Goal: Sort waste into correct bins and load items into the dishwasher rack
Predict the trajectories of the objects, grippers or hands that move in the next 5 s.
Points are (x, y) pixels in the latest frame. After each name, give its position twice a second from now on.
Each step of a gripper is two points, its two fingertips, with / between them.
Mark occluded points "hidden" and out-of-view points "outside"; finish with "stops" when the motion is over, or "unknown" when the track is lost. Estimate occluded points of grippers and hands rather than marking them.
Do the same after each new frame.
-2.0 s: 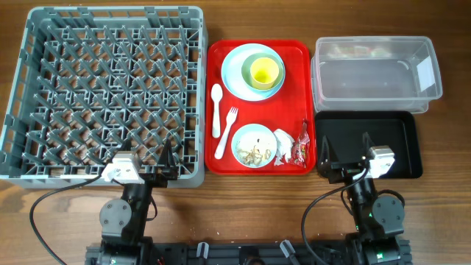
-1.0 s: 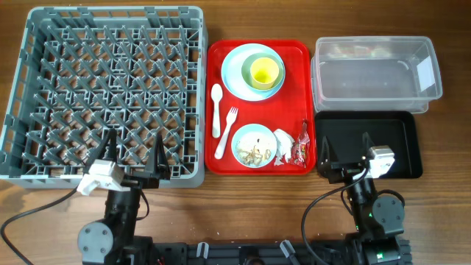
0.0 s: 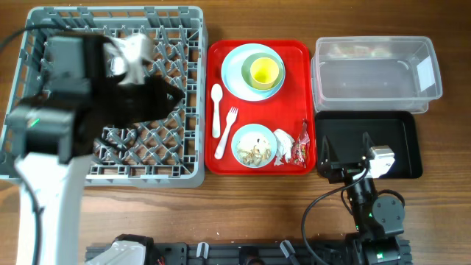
white plastic fork: (227, 132) (227, 132) (227, 132) (227, 132) (227, 132) (226, 131) (225, 128) hidden (171, 105) (181, 120) (185, 130)
small light blue bowl: (254, 146) (258, 146) (262, 147) stops
rice and food scraps: (254, 149) (258, 149) (261, 149) stops
robot's left gripper: (180, 93)/(182, 93) (224, 125)/(224, 125) (237, 144)/(237, 144) (222, 134)/(226, 134) (223, 117)/(229, 117) (224, 114)/(232, 115) (228, 116)/(230, 116) (223, 93)/(223, 93) (169, 91)/(169, 91) (177, 101)/(184, 100) (196, 86)/(200, 85)

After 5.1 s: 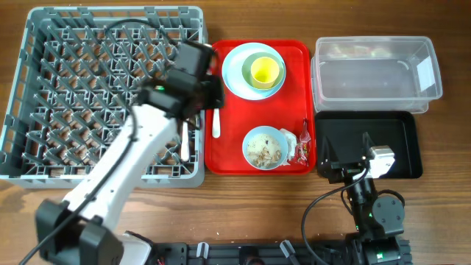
white plastic fork: (185, 132) (185, 132) (185, 132) (185, 132) (185, 132) (185, 132) (186, 132) (190, 126) (193, 123) stops
white plastic spoon: (216, 110) (216, 110) (216, 110) (218, 111) (226, 115) hidden hidden (194, 116) stops
robot's left gripper: (212, 90)/(216, 90) (223, 106)/(231, 105) (217, 108)/(226, 108) (216, 112)/(224, 112) (222, 111)/(222, 111) (184, 92)/(185, 92) (190, 111)/(190, 111) (174, 106)/(195, 108) (148, 86)/(177, 83) (108, 101)/(146, 84) (119, 108)/(153, 91)

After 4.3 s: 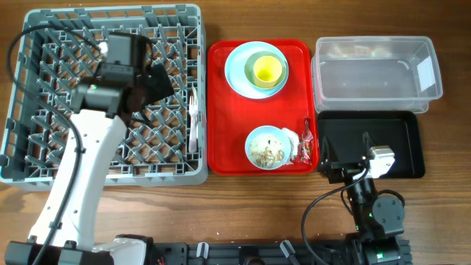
robot's left gripper: (123, 94)/(161, 81) (100, 107)/(138, 89) (172, 99)/(186, 95) (196, 121)/(205, 120) (189, 127)/(204, 126) (142, 81)/(183, 72) (85, 88)/(129, 70) stops
robot's right gripper: (326, 137)/(363, 134) (326, 137)/(363, 134) (326, 137)/(363, 134) (326, 137)/(363, 134) (326, 137)/(363, 134) (326, 137)/(363, 134) (326, 137)/(363, 134) (326, 137)/(363, 134) (322, 139)/(358, 135) (339, 113)/(384, 114) (306, 97)/(312, 97)

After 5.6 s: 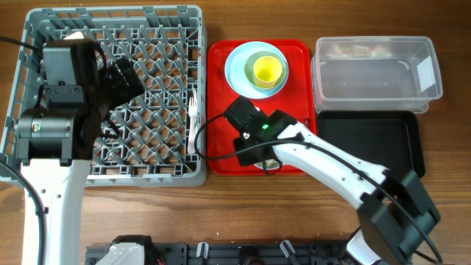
small light blue bowl: (268, 147) (268, 147) (266, 142) (264, 137) (267, 135) (271, 135) (275, 129) (279, 123) (294, 107) (315, 86) hidden
robot's right gripper: (246, 154)/(257, 151) (248, 158)/(256, 156) (241, 148)/(243, 148) (240, 142)/(243, 141) (244, 144)/(245, 144) (251, 141)/(251, 141) (255, 137)/(255, 137) (259, 133)/(259, 132) (264, 111)/(265, 111) (320, 77)/(320, 77) (362, 62)/(363, 61)

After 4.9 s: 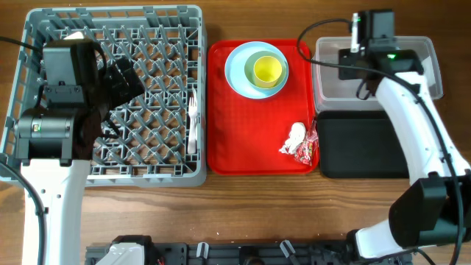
small light blue bowl: hidden hidden (373, 130) (368, 130) (358, 122) (382, 126) (385, 129) (337, 125) (270, 127) (244, 135) (238, 139)
rice and food scraps: hidden hidden (375, 134) (373, 136) (368, 143) (370, 146) stops
robot's right gripper: (357, 61)/(357, 61) (371, 70)/(371, 70) (362, 114)/(362, 114) (358, 124)/(359, 124) (366, 117)/(366, 117) (400, 121)/(400, 121) (408, 125)/(408, 125) (347, 119)/(347, 119) (258, 120)/(259, 120) (222, 142)/(235, 136) (283, 116)/(299, 114)

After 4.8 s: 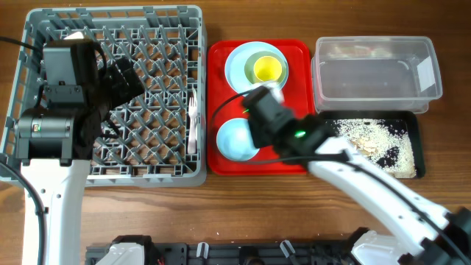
crumpled white napkin: hidden hidden (293, 139) (289, 128) (302, 103) (349, 75) (351, 80) stops
robot's right gripper: (256, 123)/(275, 118) (284, 125)/(298, 123) (286, 125)/(302, 123) (294, 134)/(296, 134) (308, 67)/(308, 67) (348, 58)/(375, 68) (317, 93)/(339, 97) (290, 141)/(301, 143) (293, 138)/(302, 140) (308, 77)/(308, 77) (393, 58)/(397, 61)

